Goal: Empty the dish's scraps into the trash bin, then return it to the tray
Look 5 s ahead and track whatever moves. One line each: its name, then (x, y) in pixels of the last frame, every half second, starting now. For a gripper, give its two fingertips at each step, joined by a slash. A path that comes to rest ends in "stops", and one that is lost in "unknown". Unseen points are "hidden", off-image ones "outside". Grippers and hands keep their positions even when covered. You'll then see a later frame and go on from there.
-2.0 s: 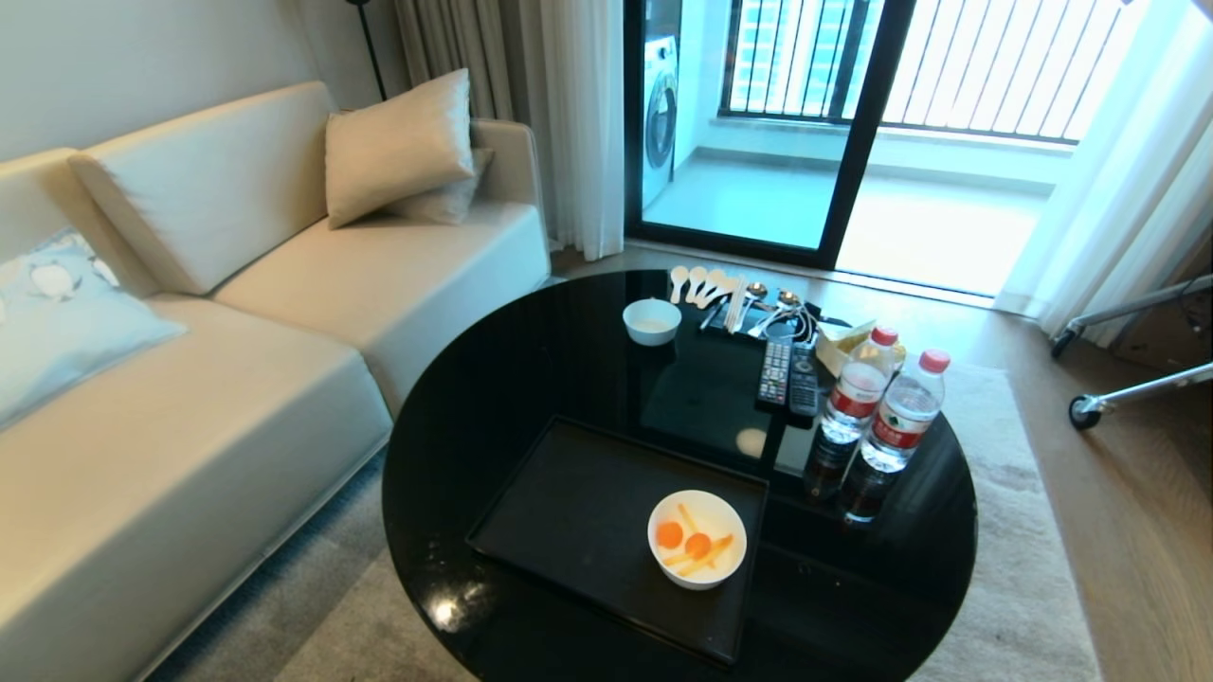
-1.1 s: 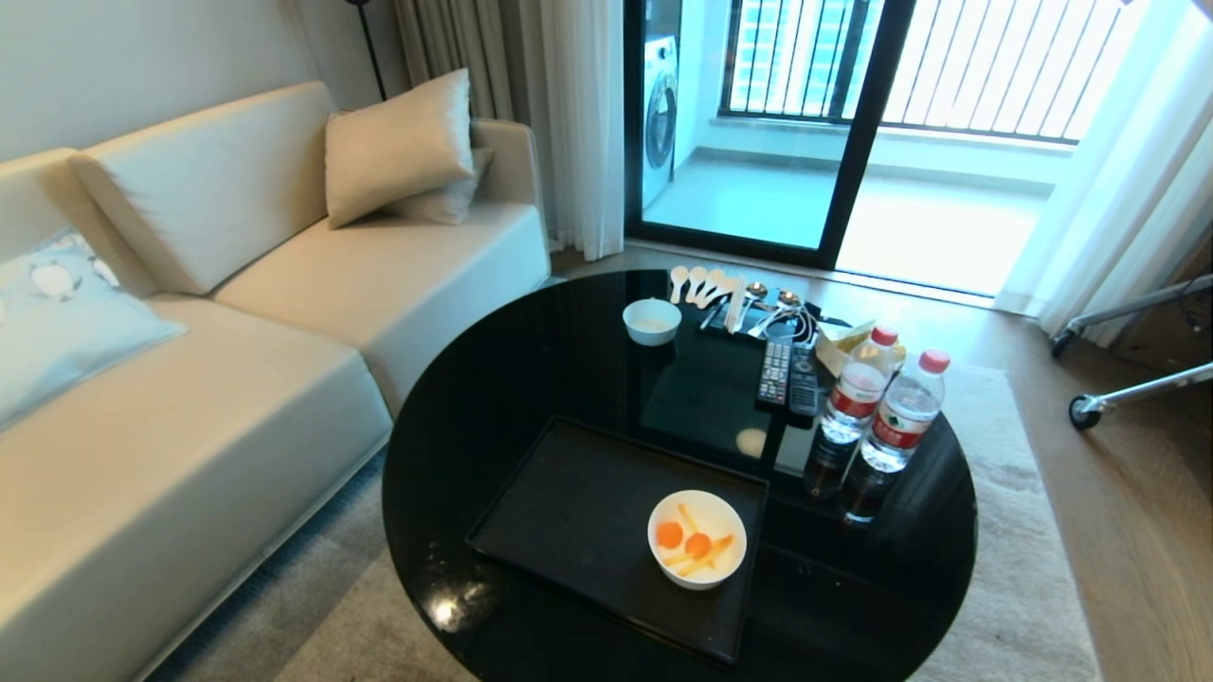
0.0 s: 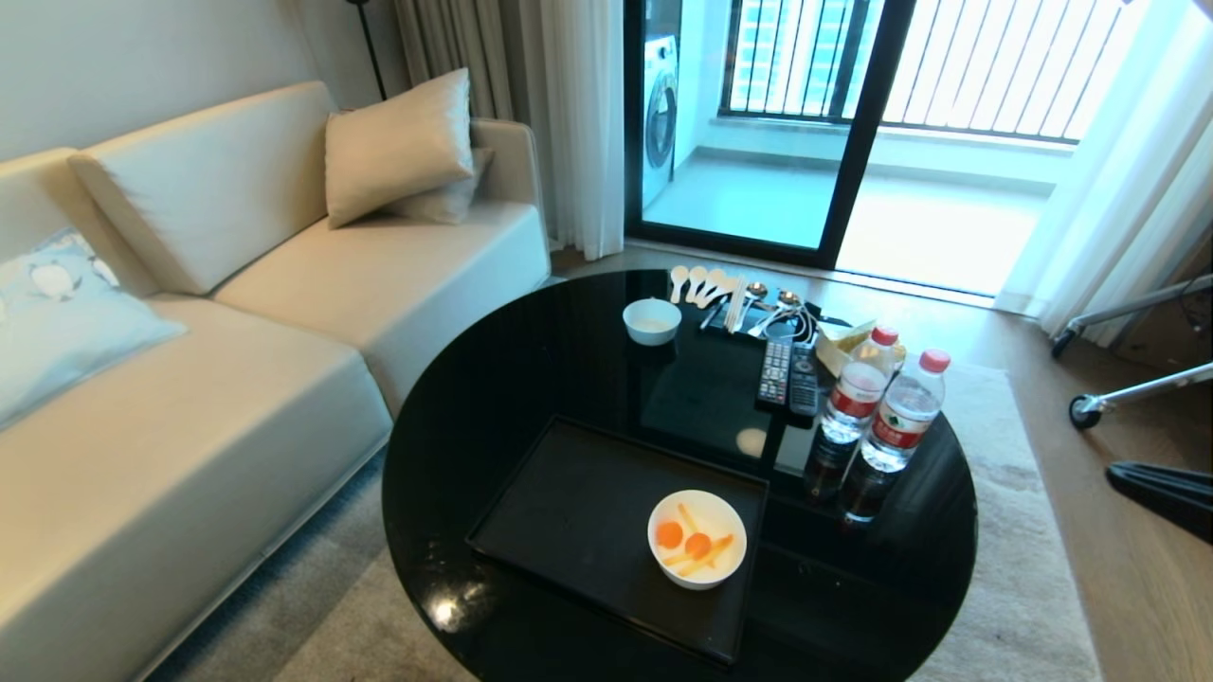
robot's right gripper: (1111, 475)/(1113, 474) (857, 433)/(858, 432) (789, 479)/(791, 478) (759, 511)/(761, 511) (726, 522)/(760, 520) (706, 510)/(770, 504) (713, 518)/(787, 511) (712, 512)/(788, 507) (713, 515)/(790, 510) (720, 515)/(778, 512) (744, 520)/(749, 519)

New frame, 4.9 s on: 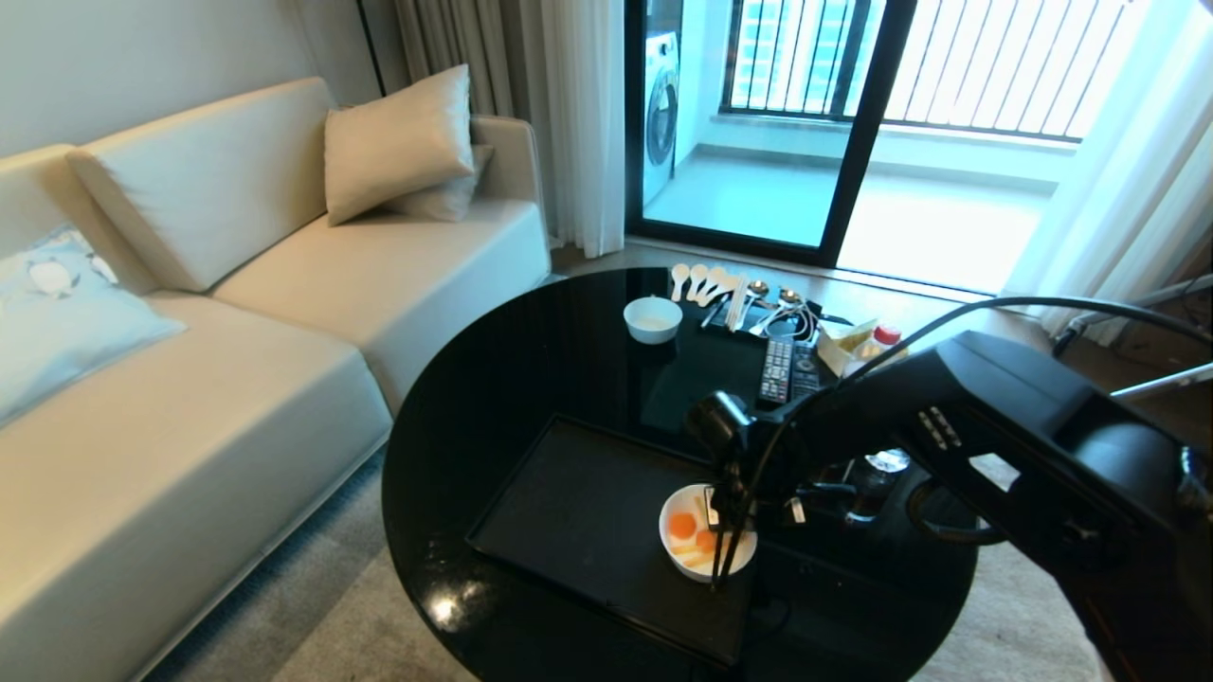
white bowl: (707, 532) (705, 520) (708, 511) (723, 501) (788, 487) (886, 496) (1003, 578) (1054, 630) (1071, 651) stops
orange carrot slice: (682, 525) (688, 511) (695, 503) (711, 491) (772, 476) (864, 482) (965, 556) (1006, 606) (1020, 627) stops
orange carrot slice: (707, 540) (694, 511) (699, 503) (715, 492) (778, 477) (870, 484) (972, 559) (1013, 610) (1027, 631) stops
yellow potato sticks: (705, 546) (698, 526) (703, 518) (719, 509) (784, 496) (884, 504) (990, 587) (1037, 640) (1054, 661) stops
robot's right gripper: (739, 519)/(756, 518) (744, 522)/(748, 522) (745, 507)/(748, 507) (765, 496)/(768, 497) (830, 490)/(833, 491) (948, 508)/(952, 510) (1077, 602)/(1082, 604) (1136, 680)/outside outside stops

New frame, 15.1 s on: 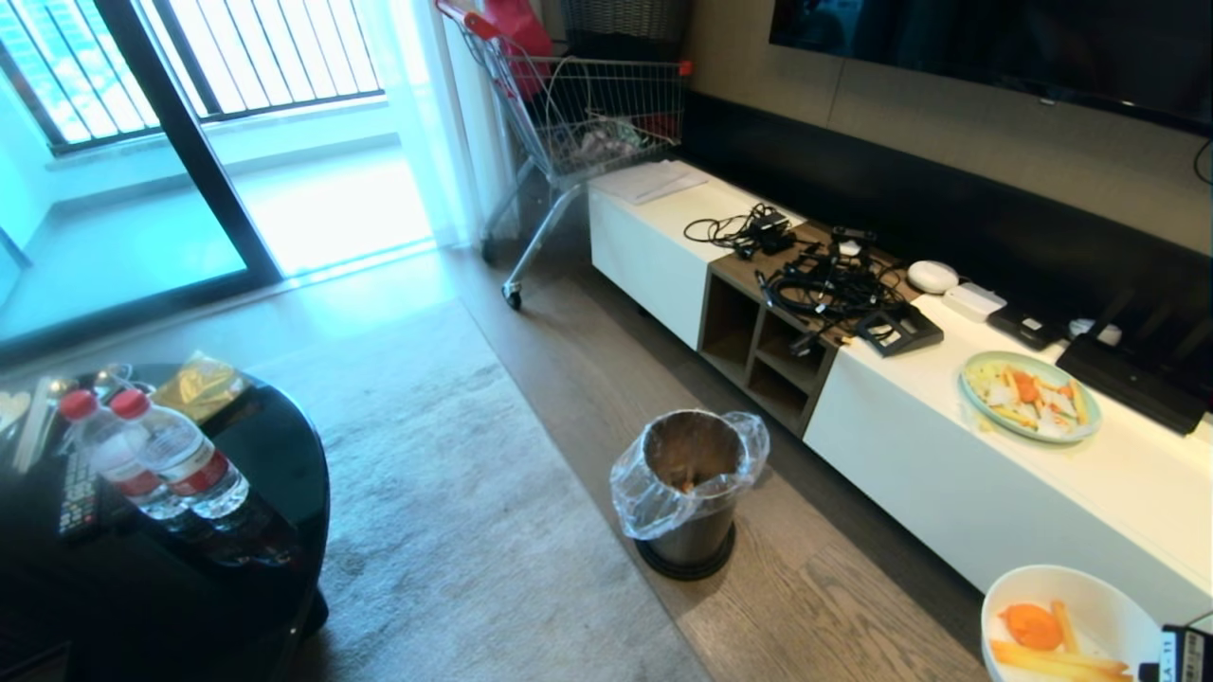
white bowl: (1077, 648) (1072, 627) (1059, 590) (1040, 548) (1024, 519) (1020, 519) (1017, 501) (1012, 465) (966, 386) (882, 323) (840, 256)
orange carrot slice: (1031, 625) (1024, 601) (1010, 557) (991, 514) (976, 488) (973, 487) (971, 469) (969, 431) (921, 360) (841, 302) (806, 236)
orange carrot slice: (1037, 629) (1031, 605) (1016, 561) (996, 518) (982, 490) (979, 491) (977, 472) (974, 434) (927, 363) (845, 302) (810, 238)
yellow potato sticks: (1063, 659) (1057, 638) (1044, 595) (1025, 552) (1007, 523) (1003, 523) (1000, 505) (995, 467) (949, 389) (867, 323) (832, 254)
robot's right gripper: (1157, 680)/outside (1153, 664)/(1158, 666) (1132, 610)/(1137, 612) (1108, 566)/(1113, 568) (1088, 535)/(1093, 536) (1084, 535)/(1089, 537) (1084, 539)/(1089, 541) (1077, 484)/(1081, 486) (1047, 390)/(1051, 390) (936, 311)/(940, 310) (896, 228)/(900, 227)

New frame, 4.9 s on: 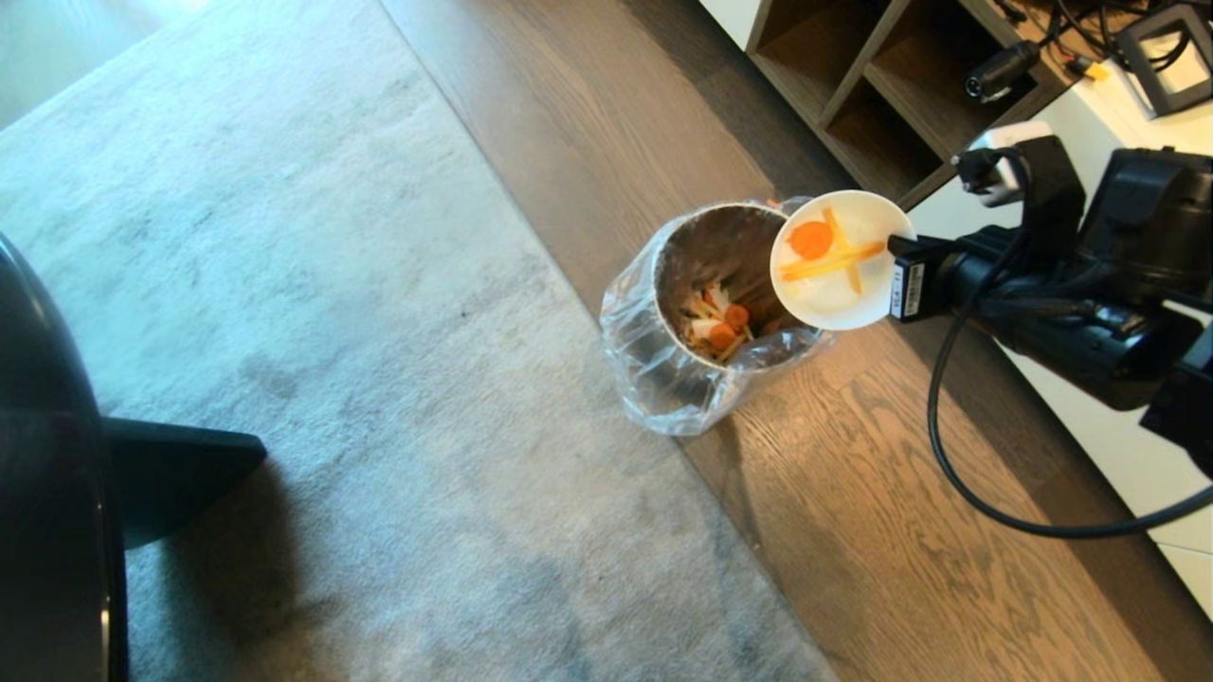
white bowl: (843, 260) (820, 229) (798, 219) (776, 211) (763, 197) (773, 167) (792, 155) (798, 153) (817, 87) (852, 38) (878, 13)
orange carrot slice: (809, 239) (784, 217) (764, 211) (744, 205) (730, 196) (730, 179) (750, 185) (756, 192) (766, 135) (789, 100) (808, 90)
orange carrot slice: (813, 241) (788, 218) (774, 219) (760, 223) (751, 226) (751, 227) (724, 273) (713, 299) stops
yellow potato sticks: (834, 258) (818, 231) (800, 219) (781, 207) (768, 199) (769, 197) (728, 288) (709, 319) stops
robot's right gripper: (899, 238)/(903, 237) (876, 191)/(880, 189) (846, 166)/(850, 163) (822, 151)/(826, 148) (799, 153)/(802, 149) (812, 115)/(815, 110) (840, 85)/(845, 80) (857, 93)/(862, 88) (880, 16)/(886, 9) outside outside

